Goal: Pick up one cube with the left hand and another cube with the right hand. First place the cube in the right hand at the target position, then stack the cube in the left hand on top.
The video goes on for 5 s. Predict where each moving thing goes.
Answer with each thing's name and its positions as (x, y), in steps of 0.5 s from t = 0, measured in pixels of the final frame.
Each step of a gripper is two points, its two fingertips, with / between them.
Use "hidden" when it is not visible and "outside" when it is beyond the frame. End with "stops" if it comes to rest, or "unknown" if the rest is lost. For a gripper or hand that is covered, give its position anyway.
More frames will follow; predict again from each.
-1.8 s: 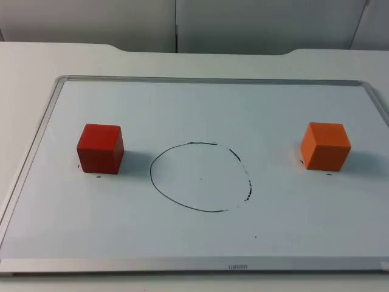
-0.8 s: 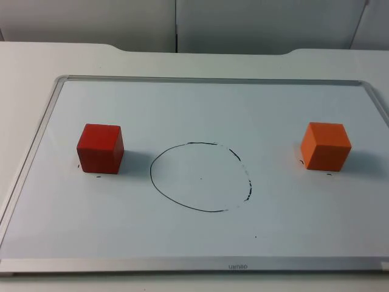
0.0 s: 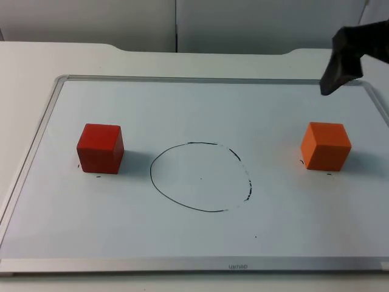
orange cube: (325, 147) (325, 147) (325, 147) (327, 148) (332, 139) (349, 92) (365, 45) (379, 7) (381, 5) stops
robot's left gripper: outside outside outside outside outside outside outside outside outside (66, 38)/(130, 41) (86, 103)/(144, 114)
robot's right gripper: (360, 77)/outside (325, 131)/(378, 136) (321, 138)/(368, 143) (329, 138)/(360, 142) (332, 137)/(363, 139) (347, 102)/(379, 102) (359, 47)/outside outside outside outside outside

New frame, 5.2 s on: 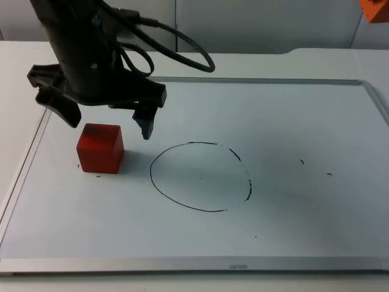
red cube: (100, 148) (100, 148) (100, 148) (97, 154) (81, 125) (56, 75) (51, 66) (51, 68) (52, 69) (54, 68) (58, 70)
orange cube: (383, 3) (383, 2) (383, 1) (383, 1) (350, 13) (294, 34) (256, 81) (223, 135) (208, 159) (207, 161) (206, 162)
robot's left gripper: (83, 122)/(141, 132) (70, 148)/(128, 155) (74, 158)/(130, 164) (88, 160)/(119, 163) (71, 142)/(104, 147) (42, 75)/(81, 81) (31, 77)/(70, 86) (36, 77)/(75, 86) (42, 77)/(80, 86) stops
robot's right gripper: outside outside outside outside outside (303, 7)/outside (235, 84)/(261, 74) (210, 142)/(234, 129) (207, 159)/(230, 146) (207, 159)/(230, 146) (194, 127)/(233, 107)

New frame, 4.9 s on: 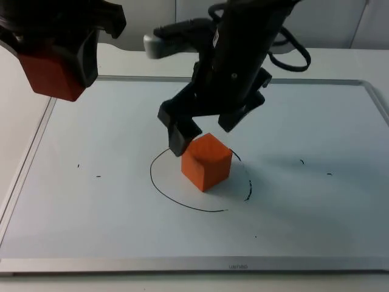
red cube: (55, 69) (68, 74) (150, 71) (166, 90) (182, 109) (205, 118) (204, 125) (205, 136) (207, 140) (210, 141) (211, 142)
robot's left gripper: (44, 78)/(82, 86) (58, 85)/(96, 91) (141, 81)/(177, 90) (177, 97)/(210, 108) (179, 117)/(210, 128) (195, 124)/(226, 136) (196, 131)/(225, 144) (194, 140)/(223, 153) (196, 147)/(225, 159) (192, 140)/(234, 158) (191, 70)/(239, 88)
robot's right gripper: (195, 141)/(233, 121) (207, 78)/(247, 57) outside outside outside outside outside outside outside outside outside

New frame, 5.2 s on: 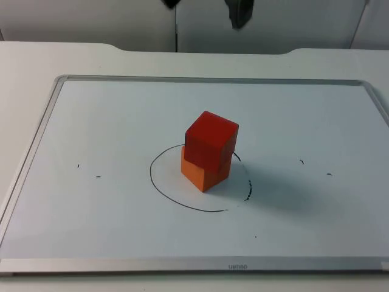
robot's left gripper: (181, 6)/(236, 24) outside outside outside outside outside outside stops

